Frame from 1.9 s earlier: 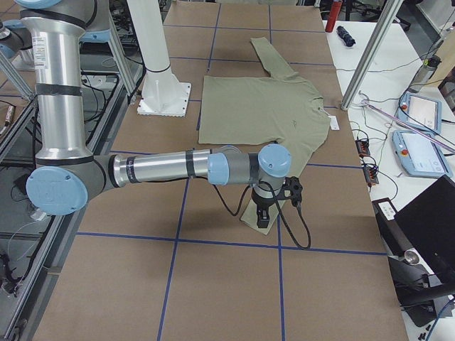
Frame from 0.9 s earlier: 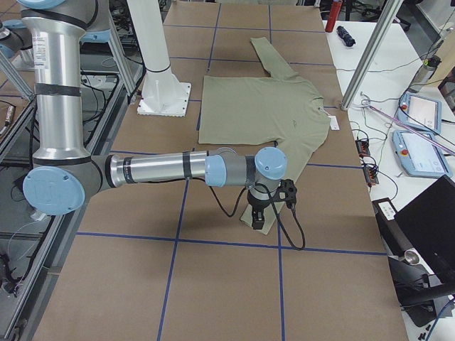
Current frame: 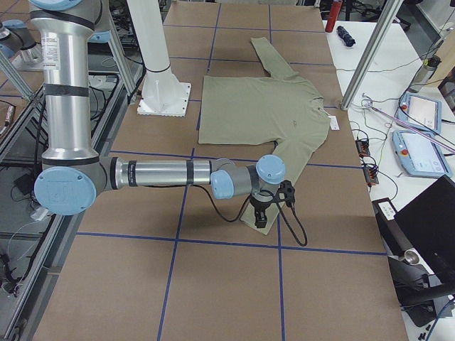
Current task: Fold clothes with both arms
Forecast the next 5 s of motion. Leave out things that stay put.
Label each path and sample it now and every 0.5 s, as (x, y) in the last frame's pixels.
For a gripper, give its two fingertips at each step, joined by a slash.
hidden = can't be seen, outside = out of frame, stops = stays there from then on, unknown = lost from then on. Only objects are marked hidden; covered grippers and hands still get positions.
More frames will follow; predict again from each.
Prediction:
olive green long-sleeved shirt: (269, 124) (269, 124) (269, 124) (269, 124) (269, 124) (269, 123) (268, 119) (268, 113) (266, 111) (265, 109) (264, 107)
robot's right gripper: (255, 201)/(258, 223) (262, 211)/(263, 232) (266, 221)/(265, 237) (266, 223)/(264, 239) (264, 229)/(263, 237) (265, 226)/(265, 227) (274, 180)/(274, 180) (283, 113)/(283, 114) (286, 76)/(285, 76) (284, 69)/(283, 69) (284, 63)/(282, 71)

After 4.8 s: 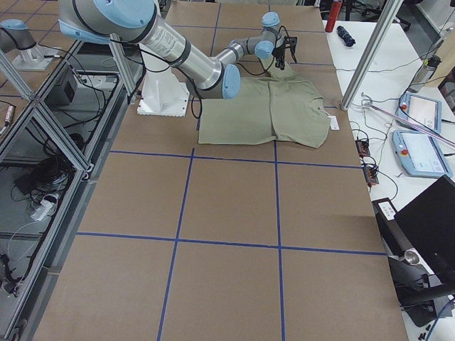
robot's left gripper: outside (269, 8)/(267, 12) (269, 29)/(268, 33) (267, 33)/(266, 37) (265, 35)/(265, 38) (265, 36)/(264, 40) (265, 37)/(264, 41) stops
robot's right gripper: (283, 67)/(283, 70) (283, 56)/(280, 68) (284, 69)/(279, 82) (297, 99)/(292, 113) (297, 110)/(293, 124) (296, 112)/(291, 127) (298, 116)/(294, 132) (299, 120)/(295, 137) stops

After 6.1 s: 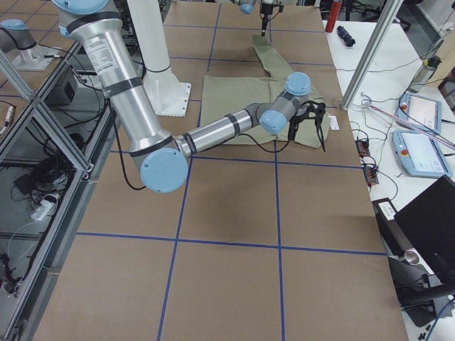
robot's left gripper: (263, 37)/(263, 37) (272, 46)/(272, 46) (286, 79)/(287, 79) (288, 106)/(288, 106) (286, 114)/(286, 115) (286, 114)/(290, 115) (277, 104)/(282, 105) (263, 85)/(267, 86) (256, 70)/(258, 69) stops
robot's right gripper: (297, 120)/(292, 138) (292, 121)/(287, 140) (286, 125)/(281, 144) (280, 126)/(275, 146) (279, 126)/(274, 146) (278, 126)/(273, 145) (269, 125)/(263, 143) (250, 118)/(242, 134) (224, 119)/(214, 133) (210, 126)/(199, 138) (207, 130)/(197, 140)

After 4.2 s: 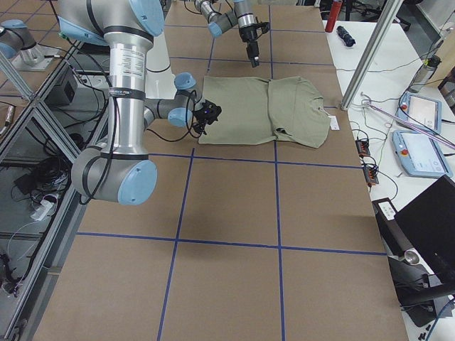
robot's left gripper: (255, 69)/(258, 67) (255, 68)/(258, 67) (255, 69)/(258, 67) (255, 68)/(258, 67) (256, 68)/(258, 67) (255, 68)/(258, 67) (244, 66)/(248, 66) (223, 70)/(226, 72) (210, 75)/(213, 79) (206, 76)/(209, 80) (204, 76)/(207, 81)
robot's right gripper: (216, 122)/(206, 134) (209, 128)/(198, 139) (206, 132)/(197, 141) (204, 136)/(196, 145) (202, 140)/(197, 144) (201, 142)/(200, 142) (201, 135)/(201, 135) (202, 133)/(201, 133) stops

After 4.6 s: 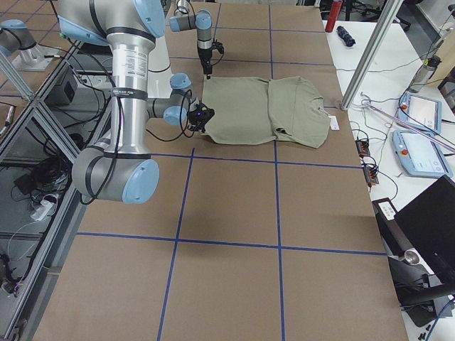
olive green long-sleeved shirt: (264, 111) (264, 111) (264, 111) (264, 111) (262, 109) (257, 107) (259, 107) (266, 110) (272, 110) (277, 111) (281, 111)
robot's left gripper: (206, 76)/(209, 80) (204, 76)/(207, 81) (204, 76)/(206, 81) (204, 78)/(205, 79) (204, 74)/(204, 74) (199, 65)/(199, 65) (197, 59)/(197, 60) (224, 63)/(224, 63) (261, 60)/(261, 60) (283, 55)/(283, 56) (294, 67)/(294, 67)
robot's right gripper: (204, 132)/(204, 132) (205, 132)/(205, 132) (205, 132)/(205, 132) (206, 132)/(205, 132) (205, 131)/(205, 131) (191, 126)/(191, 126) (190, 122)/(190, 122) (216, 123)/(215, 123) (258, 126)/(258, 127) (285, 131)/(285, 132) (294, 134)/(294, 135)

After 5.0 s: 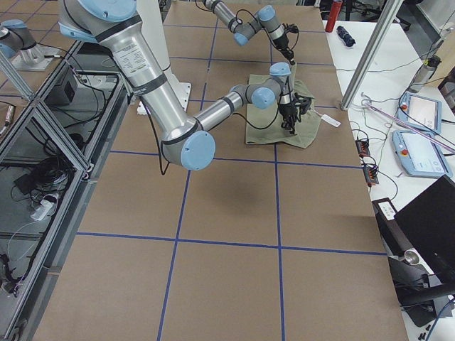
olive green long-sleeved shirt: (282, 111) (282, 111) (282, 111) (282, 111) (282, 111) (282, 111) (282, 111) (276, 113) (270, 115) (263, 117) (242, 120)
robot's left gripper: (294, 68)/(294, 68) (295, 72)/(295, 72) (296, 72)/(296, 72) (295, 69)/(298, 70) (294, 68)/(296, 70) (292, 69)/(295, 71) (292, 69)/(294, 71) (292, 69)/(295, 71) (289, 70)/(292, 70) (278, 70)/(281, 70) (259, 72)/(262, 72)
robot's right gripper: (295, 135)/(295, 136) (300, 141)/(300, 142) (303, 137)/(301, 139) (297, 126)/(293, 134) (272, 129)/(265, 139) (260, 135)/(253, 144) (257, 137)/(251, 146) (251, 142)/(249, 145) (242, 139)/(241, 140) (214, 130)/(214, 131) (181, 120)/(180, 121)

